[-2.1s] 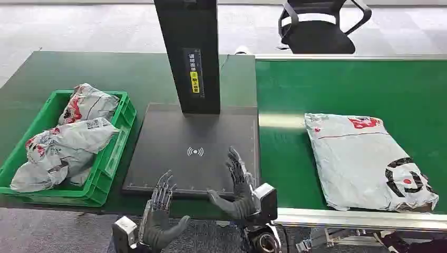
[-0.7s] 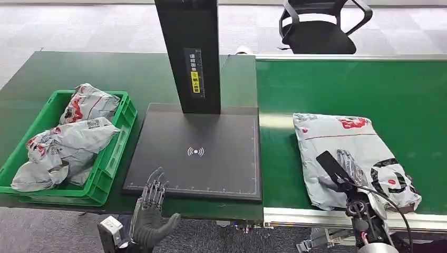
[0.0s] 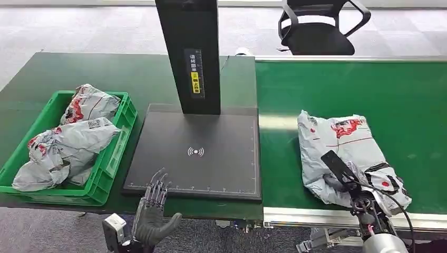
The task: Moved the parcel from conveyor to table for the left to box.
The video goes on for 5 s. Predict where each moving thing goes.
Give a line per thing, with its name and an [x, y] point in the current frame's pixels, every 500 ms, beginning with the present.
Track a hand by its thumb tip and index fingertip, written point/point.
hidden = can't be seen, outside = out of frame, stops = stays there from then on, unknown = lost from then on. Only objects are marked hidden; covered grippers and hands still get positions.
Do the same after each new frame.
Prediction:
large white plastic parcel with red and black print: [349, 161] [344, 145] [367, 100] [225, 122] [215, 117] [209, 122] [201, 129] [198, 136] [199, 141] [200, 145] [201, 147]
left robot hand: [180, 215]/[164, 168] [179, 216]/[163, 169] [177, 219]/[161, 173] [183, 214]/[166, 167] [182, 212]/[164, 166] [181, 212]/[164, 167] [181, 213]/[165, 167] [174, 215]/[156, 169] [175, 207]/[152, 165] [177, 197]/[150, 160] [172, 164]/[152, 128]
right robot hand: [325, 178]/[345, 163] [340, 161]/[355, 150] [353, 173]/[382, 150] [242, 142]/[256, 130] [220, 130]/[235, 121] [209, 140]/[221, 122] [196, 156]/[204, 123] [195, 160]/[202, 117] [211, 170]/[226, 120] [230, 181]/[256, 126] [233, 185]/[261, 126]

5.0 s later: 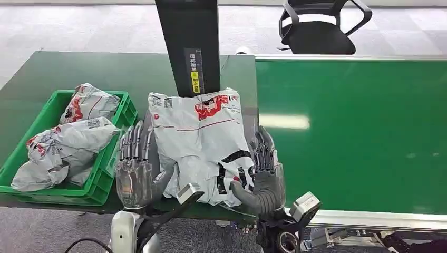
large white plastic parcel with red and black print: [201, 147] [202, 148] [202, 148] [203, 149] [204, 149] [205, 149] [202, 147] [191, 132] [118, 101] [57, 71] [31, 50]
left robot hand: [172, 164]/[152, 128] [197, 163]/[189, 126] [200, 165]/[195, 129] [213, 172]/[213, 134] [221, 170]/[224, 136] [224, 167]/[226, 142] [219, 161]/[217, 145] [202, 147]/[200, 135] [130, 135]/[118, 116] [62, 99]/[43, 82] [25, 56]/[5, 47]
right robot hand: [233, 185]/[261, 126] [241, 179]/[268, 126] [242, 178]/[270, 126] [246, 180]/[274, 129] [248, 179]/[276, 129] [250, 178]/[278, 130] [250, 178]/[278, 131] stops

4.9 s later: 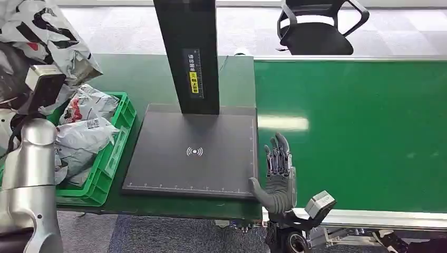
large white plastic parcel with red and black print: [31, 49] [31, 52] [45, 70] [49, 79] [53, 89] [56, 97] [56, 102] stops
left robot hand: [24, 56]/[3, 48] [29, 56]/[10, 43] [59, 57]/[42, 43] [65, 63]/[50, 49] [71, 69]/[57, 55] [76, 74]/[64, 59] [77, 75]/[67, 58] [79, 73]/[66, 49] [82, 71]/[64, 37] [99, 108]/[71, 72] [115, 145]/[77, 107]

